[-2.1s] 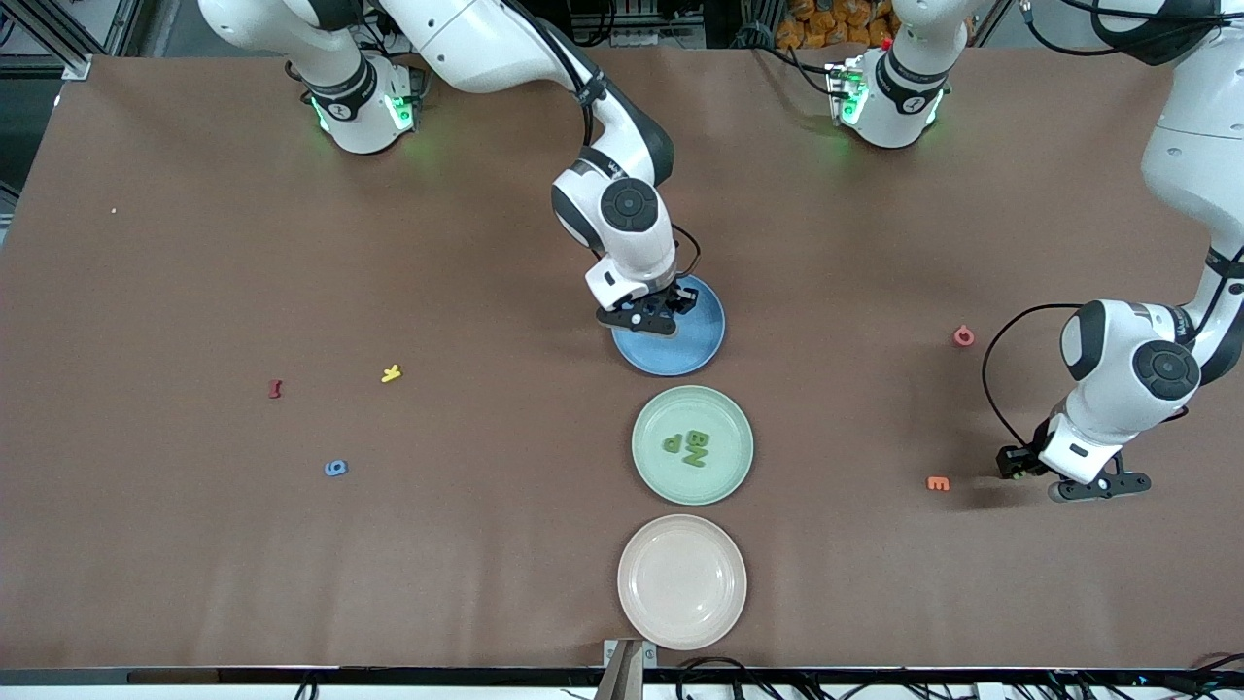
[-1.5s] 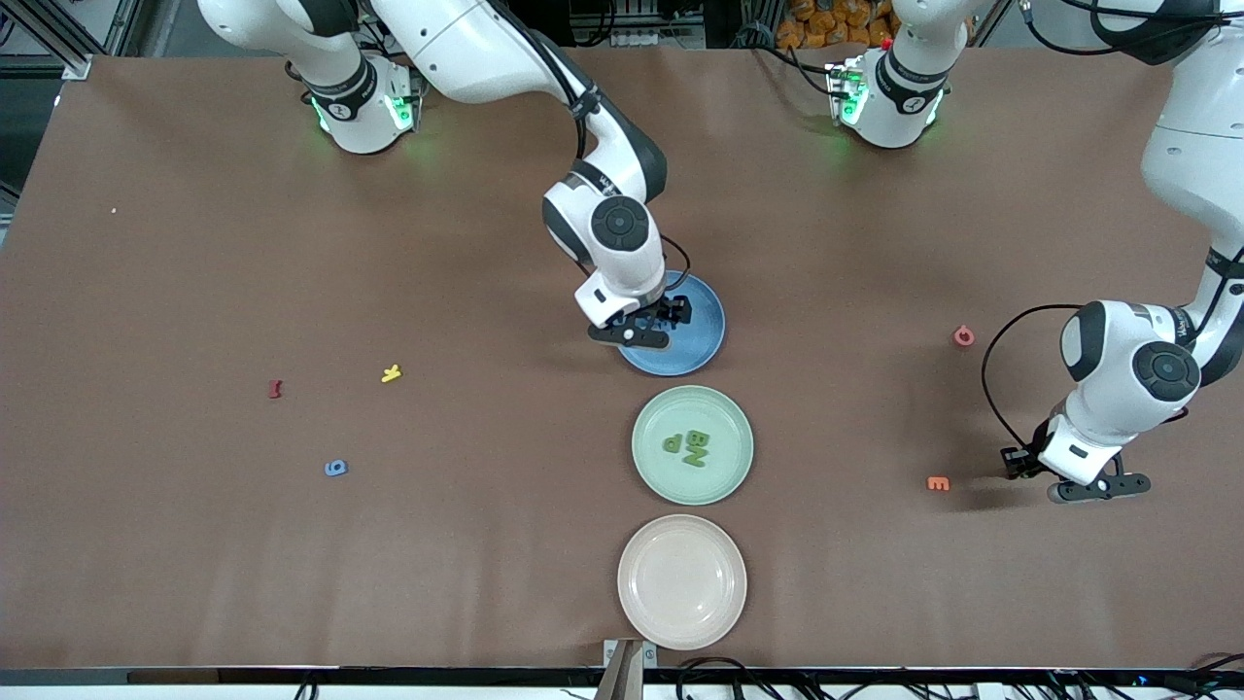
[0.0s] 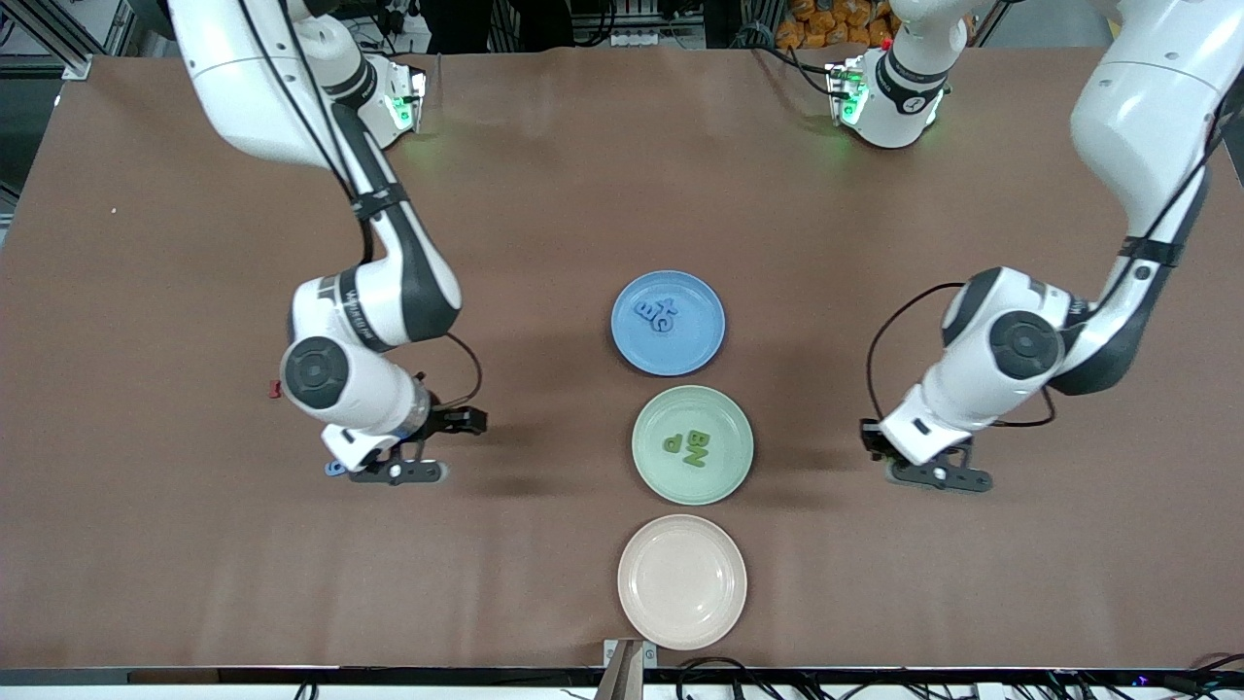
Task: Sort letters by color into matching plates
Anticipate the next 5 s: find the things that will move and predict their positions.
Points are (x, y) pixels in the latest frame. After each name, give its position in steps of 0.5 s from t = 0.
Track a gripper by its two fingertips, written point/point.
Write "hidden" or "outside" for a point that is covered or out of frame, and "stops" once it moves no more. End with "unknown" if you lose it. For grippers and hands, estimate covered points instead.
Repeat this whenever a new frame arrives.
robot's left gripper: (877, 456)/(893, 458) (734, 419)/(750, 419) (697, 431)/(713, 430) (691, 448)/(736, 445) (752, 455)/(811, 446) (821, 373)/(888, 358) (895, 308)/(971, 296) (956, 274)/(1036, 263) (978, 274)/(1056, 261) (1007, 277)/(1084, 259) (1015, 274)/(1093, 255)
robot's right gripper: (424, 428)/(478, 428) (328, 454)/(383, 452) (288, 470)/(343, 463) (281, 485)/(334, 475) (297, 483)/(349, 473) (302, 482)/(352, 472) (313, 478)/(352, 470) (315, 475)/(352, 468) (317, 474)/(352, 466) stops

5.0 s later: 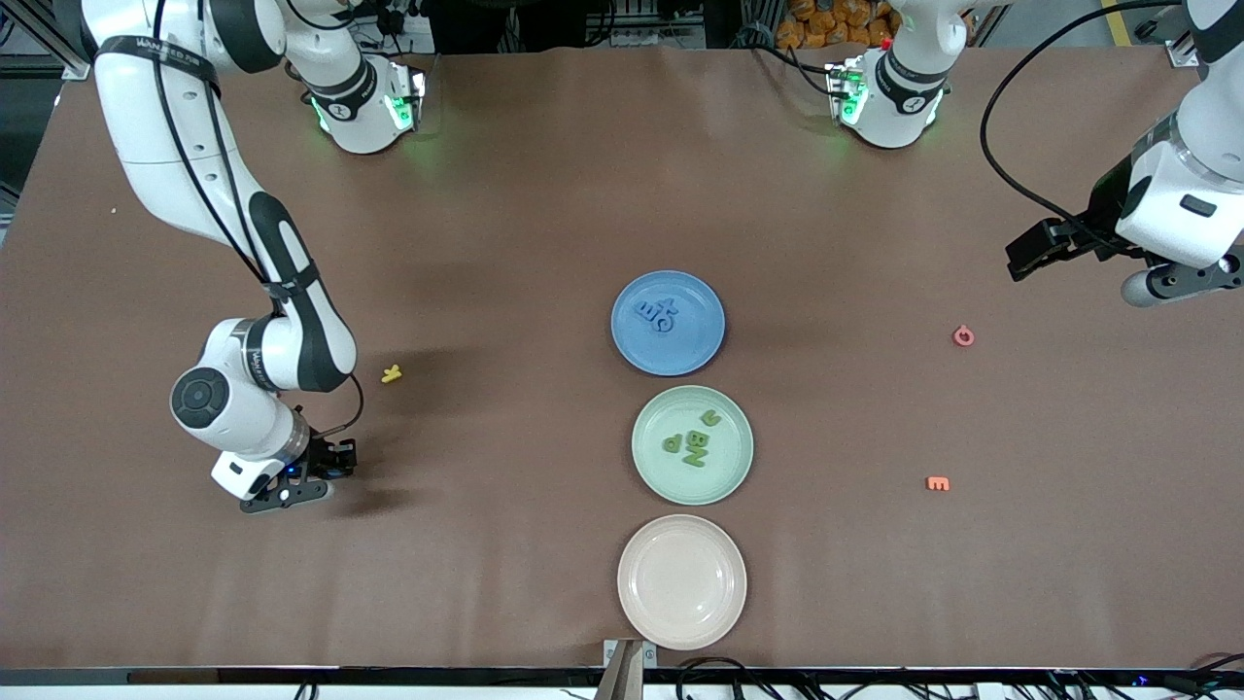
robot's right gripper: (326, 474)/(348, 470) (327, 474)/(348, 470) (327, 474)/(347, 470) (318, 470)/(339, 466) (371, 449)/(392, 448) (494, 396)/(515, 396) (584, 334)/(605, 333) (624, 313)/(644, 311) (617, 319)/(651, 315) (601, 330)/(652, 325) (514, 390)/(568, 382)

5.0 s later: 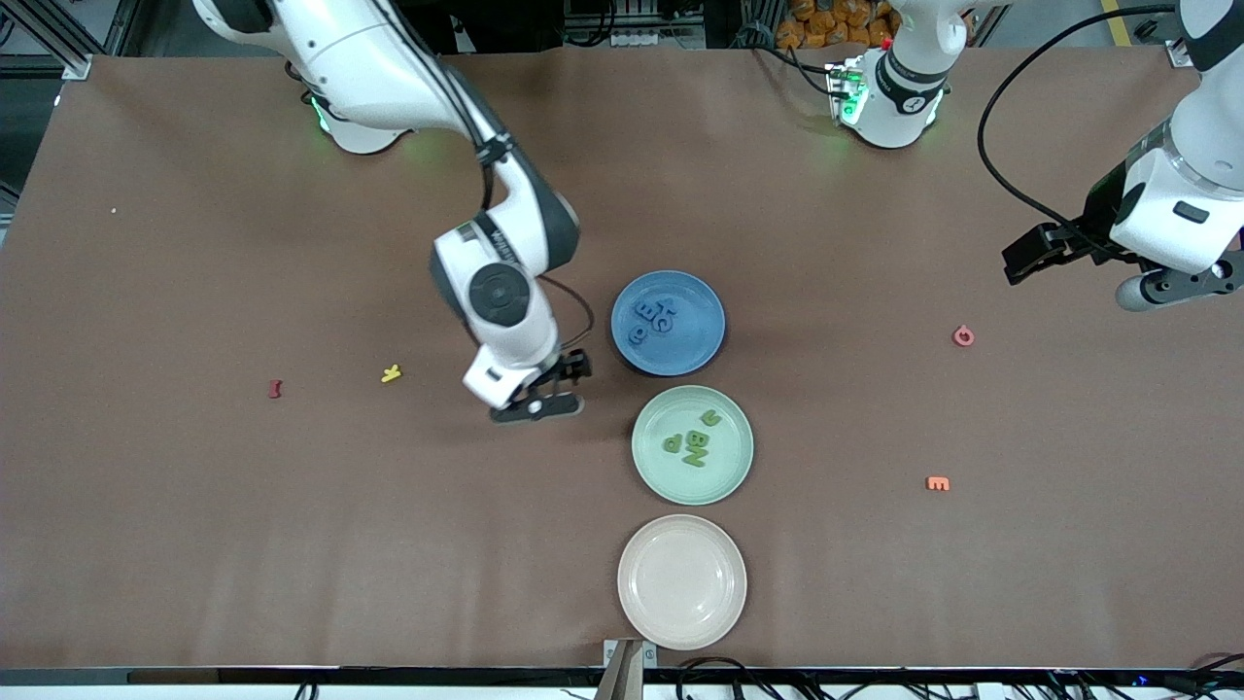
robot's left gripper: (1012, 278)/(1088, 259) (1015, 287)/(1094, 275) (1012, 307)/(1088, 298) (1028, 315)/(1102, 305) (1023, 315)/(1098, 306) (1020, 315)/(1095, 306) (1020, 314)/(1094, 306) (1019, 315)/(1093, 306) (1019, 316)/(1093, 307) (1018, 319)/(1089, 306) (1034, 322)/(1107, 306)
robot's right gripper: (521, 386)/(575, 378) (384, 434)/(442, 429) (245, 462)/(306, 461) (150, 446)/(216, 451) (91, 358)/(163, 362) (46, 260)/(124, 261) (72, 242)/(150, 245) (97, 264)/(173, 269) (91, 274)/(167, 279) stops

